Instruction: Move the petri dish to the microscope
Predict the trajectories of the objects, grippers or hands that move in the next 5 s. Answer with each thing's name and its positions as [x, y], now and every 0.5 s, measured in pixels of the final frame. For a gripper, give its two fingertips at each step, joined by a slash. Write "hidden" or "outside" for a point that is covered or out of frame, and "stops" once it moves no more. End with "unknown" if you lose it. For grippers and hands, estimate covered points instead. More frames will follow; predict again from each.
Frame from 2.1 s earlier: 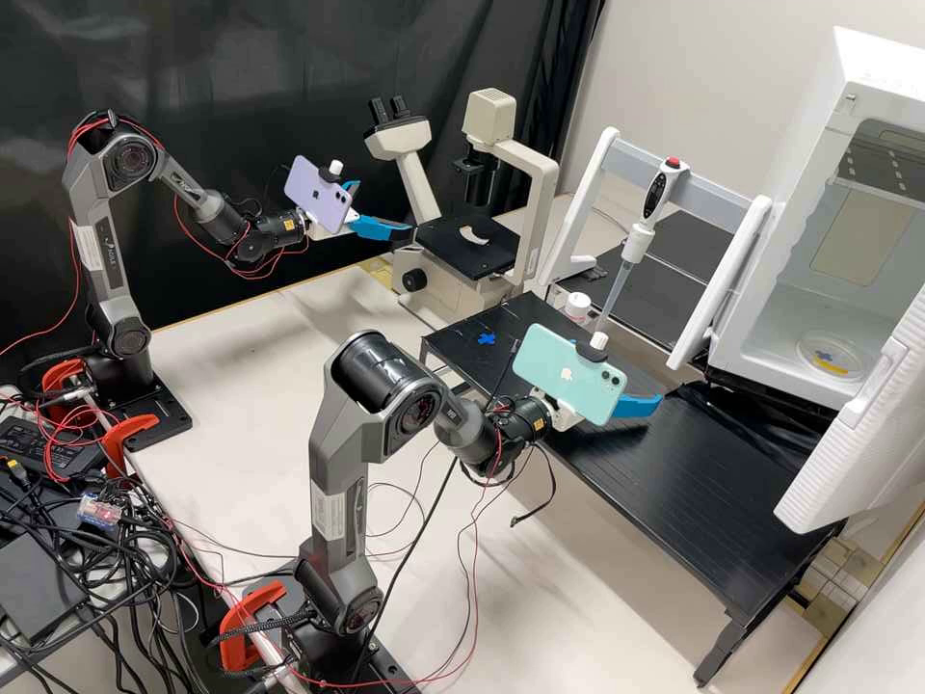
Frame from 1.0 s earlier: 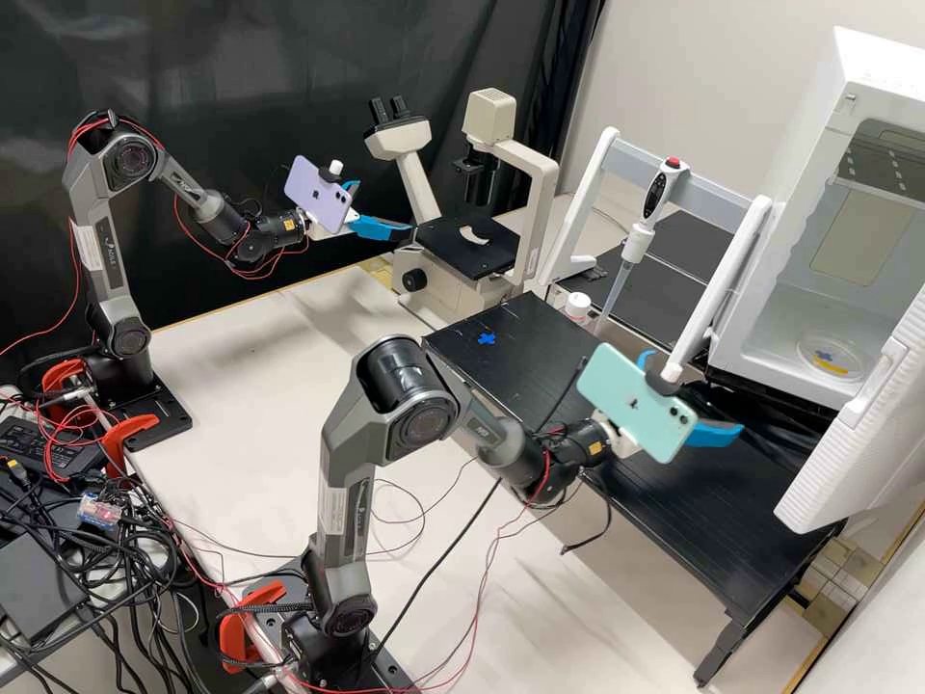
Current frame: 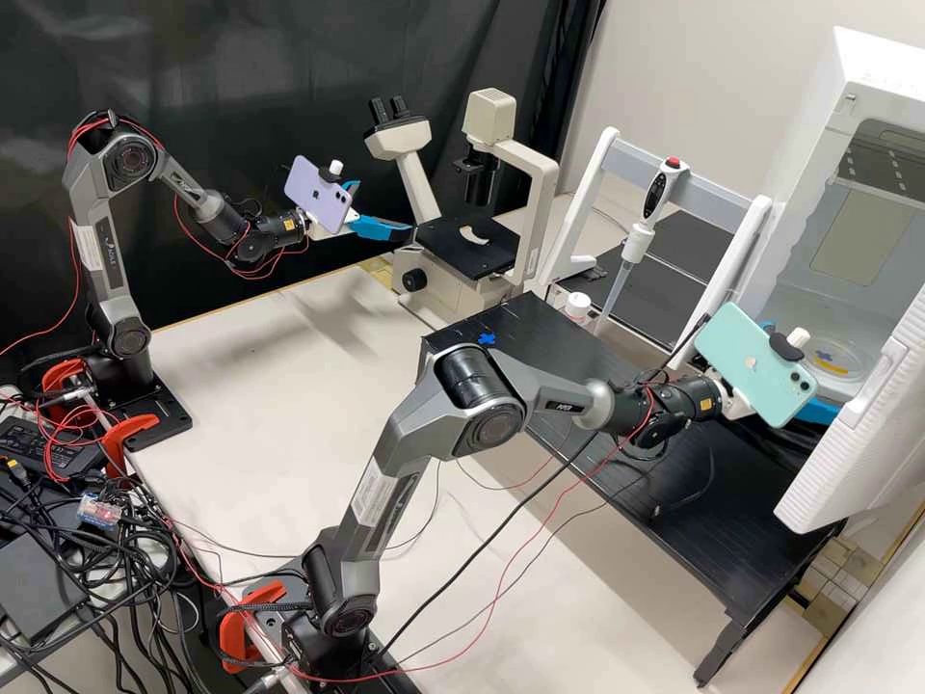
clear petri dish with yellow label: [831, 356] [831, 356] [831, 356] [831, 356] [831, 356] [831, 356] [831, 355] [830, 354] [823, 356] [805, 366] [778, 389]
robot's right gripper: [851, 411]/[781, 333] [854, 382]/[779, 319] [854, 384]/[779, 324] [866, 384]/[790, 325] [874, 393]/[799, 332] [861, 382]/[811, 343] [860, 384]/[811, 344] [855, 387]/[807, 348] [849, 388]/[800, 348] [837, 387]/[787, 343] [808, 416]/[758, 367]

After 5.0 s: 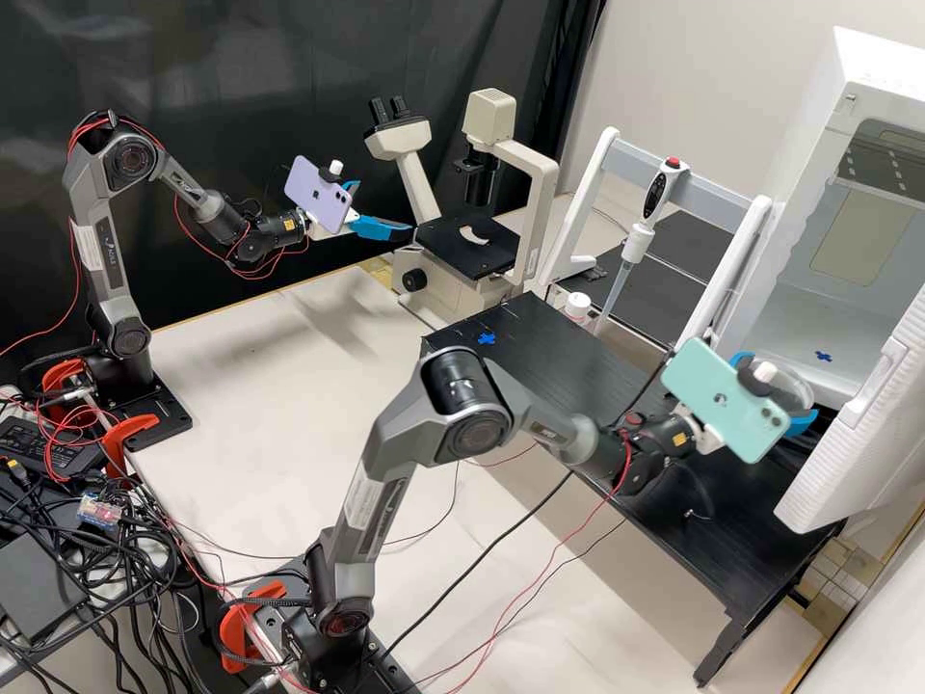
clear petri dish with yellow label: [778, 389] [681, 372] [584, 356] [527, 312] [482, 277] [466, 262] [456, 251] [450, 240] [456, 227] [462, 222] [466, 226]
robot's right gripper: [808, 416]/[758, 367] [731, 418]/[680, 371] [617, 376]/[562, 342] [555, 324]/[498, 304] [507, 274]/[451, 264] [500, 266]/[448, 257] [488, 247]/[438, 240] [481, 246]/[433, 240] [483, 236]/[435, 230] [493, 245]/[448, 237] [501, 250]/[430, 237]

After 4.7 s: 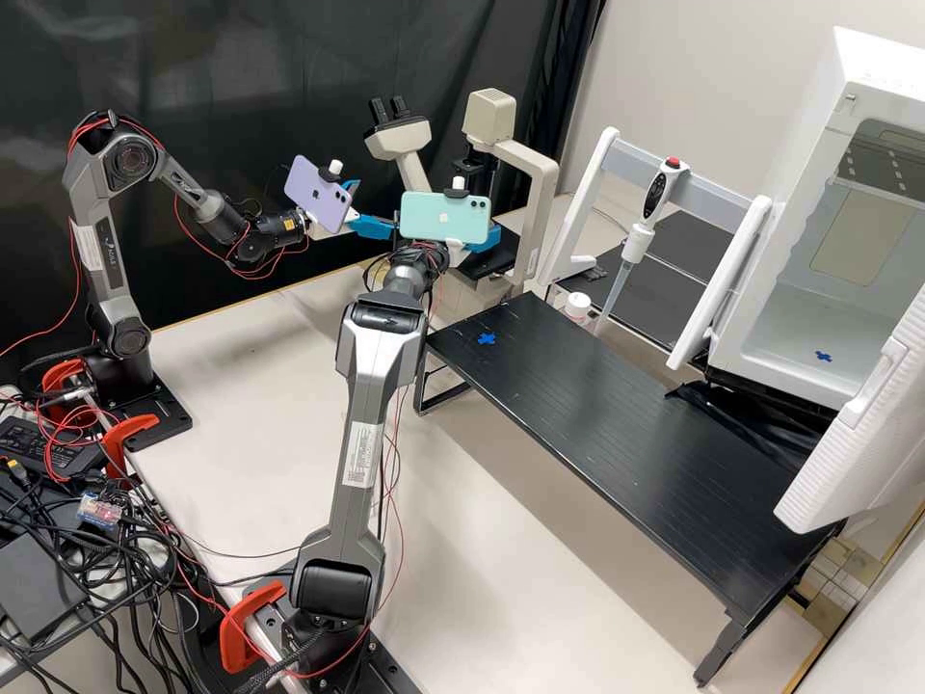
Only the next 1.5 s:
robot's right gripper: [504, 248]/[433, 236] [497, 256]/[426, 241] [491, 259]/[418, 244] [489, 274]/[405, 262]

